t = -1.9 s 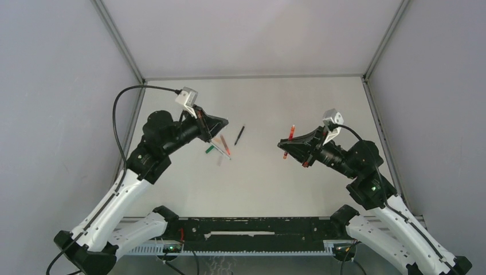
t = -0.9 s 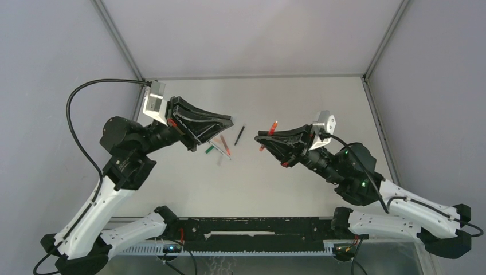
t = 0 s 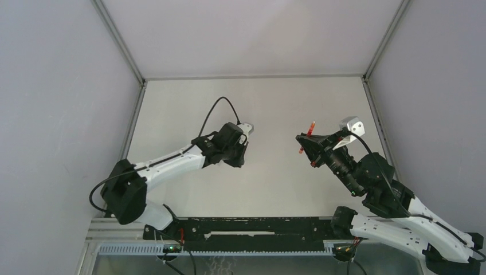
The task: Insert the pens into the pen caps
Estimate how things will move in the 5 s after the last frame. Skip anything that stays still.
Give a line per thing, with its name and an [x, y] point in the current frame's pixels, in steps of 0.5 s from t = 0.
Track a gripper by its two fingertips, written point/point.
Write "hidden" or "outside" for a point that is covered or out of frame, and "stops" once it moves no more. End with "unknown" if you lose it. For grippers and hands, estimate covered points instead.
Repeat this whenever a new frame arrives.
orange pen: [308, 137] [308, 139] [307, 140] [304, 143] [300, 147] [298, 149] [299, 150] [300, 149] [303, 148] stops
robot's left gripper: [243, 162]/[243, 162] [240, 168]/[240, 168] [237, 161]/[238, 161] [200, 173]/[218, 172] [180, 205]/[201, 197] [183, 217]/[202, 205] [189, 216]/[204, 208] [193, 214]/[201, 210] [203, 187]/[212, 187] [226, 176]/[233, 179] [230, 181]/[238, 186]
robot's right gripper: [299, 135]/[299, 135] [300, 137]/[300, 137] [299, 139]/[299, 139] [298, 141]/[298, 141] [293, 146]/[293, 146] [290, 149]/[290, 149] [292, 148]/[292, 148] [293, 148]/[293, 148] [295, 148]/[295, 148] stops

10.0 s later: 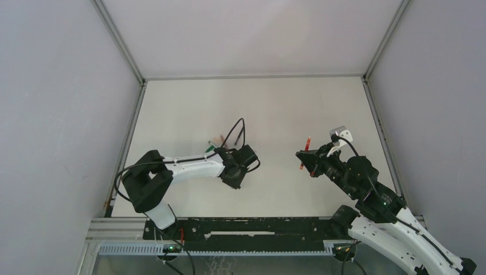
clear pen cap: [232, 185] hidden hidden hidden hidden [236, 170] stops
robot's left gripper: [233, 185]/[235, 186] [226, 182]/[236, 189] [222, 184]/[233, 189] [219, 177]/[230, 180] [218, 174]/[229, 177] [218, 168]/[229, 171] [220, 166]/[231, 169] [223, 166]/[234, 169] [221, 163]/[232, 165] [232, 165]/[243, 166] [235, 167]/[243, 168]

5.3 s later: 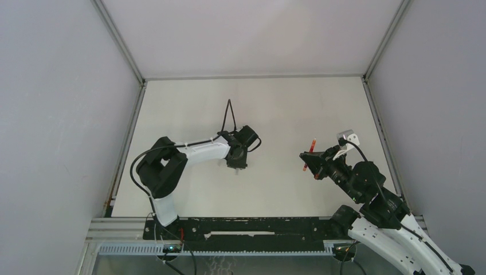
orange pen: [310, 154] [308, 154] [304, 155] [301, 157] [300, 157] [300, 157] [300, 157] [300, 157] [300, 157] [300, 157] [295, 159]
clear pen cap: [237, 170] [237, 171] [239, 171] [240, 170] [230, 164] [217, 164] [204, 165] [199, 166] [199, 166] [200, 165] [203, 166]
robot's left gripper: [237, 167]/[241, 168] [238, 167]/[240, 167] [243, 165]/[244, 165] [239, 166]/[241, 166] [229, 161]/[230, 161] [216, 157]/[218, 157] [214, 159]/[217, 159] [195, 163]/[206, 162] [195, 165]/[207, 163] [199, 164]/[203, 163] [202, 163]/[203, 163]
robot's right gripper: [303, 153]/[303, 153] [301, 153]/[301, 153] [299, 154]/[299, 154] [295, 157]/[295, 157] [294, 157]/[294, 157] [294, 157]/[294, 157] [294, 157]/[294, 157] [294, 157]/[294, 157] [294, 157]/[294, 157] stops

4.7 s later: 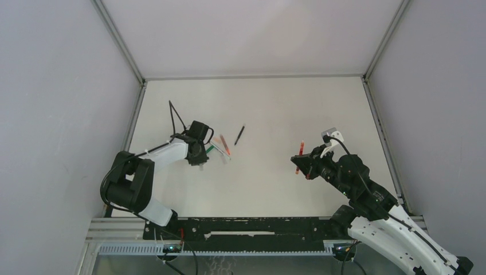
orange pen: [300, 157] [288, 161] [259, 169] [241, 179] [232, 179] [231, 178] [231, 176] [232, 175] stops
clear pen cap: [201, 165] [206, 166] [216, 166] [224, 164] [227, 155] [228, 153] [228, 152] stops
robot's left gripper: [200, 163]/[202, 163] [204, 166]/[206, 165] [216, 164]/[218, 164] [225, 161]/[227, 160] [229, 150]/[231, 150] [229, 148]/[231, 148] stops
robot's right gripper: [294, 157]/[294, 157] [283, 161]/[283, 161] [252, 172]/[252, 172] [236, 185]/[236, 185] [226, 183]/[226, 183] [225, 182]/[225, 182] [227, 179]/[227, 179] [227, 179]/[227, 179] [228, 177]/[228, 177] stops

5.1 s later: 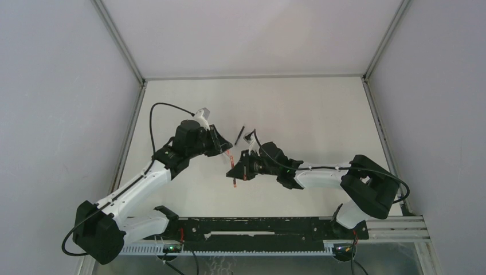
orange pen: [233, 171] [232, 169] [232, 160] [234, 153] [239, 149] [244, 147] [246, 150] [245, 150] [244, 147] stops
clear pen cap: [230, 149] [230, 148] [231, 141] [233, 135] [238, 132] [241, 131] [241, 134] [241, 134] [240, 132] stops
robot's left gripper: [229, 145]/[231, 145] [230, 145]/[232, 144] [229, 142]/[231, 142] [226, 142]/[231, 141] [217, 141]/[227, 140] [204, 108]/[218, 114] [234, 112]/[246, 123] [237, 114]/[246, 124] [242, 119]/[246, 123] [244, 119]/[245, 121] [244, 116]/[245, 117]
robot's right gripper: [228, 173]/[228, 173] [227, 171]/[227, 171] [225, 159]/[225, 159] [228, 158]/[228, 158] [230, 158]/[230, 158] [240, 148]/[240, 148] [239, 151]/[239, 151] [237, 152]/[237, 152] [235, 151]/[235, 151] [236, 148]/[236, 148] [237, 146]/[237, 146]

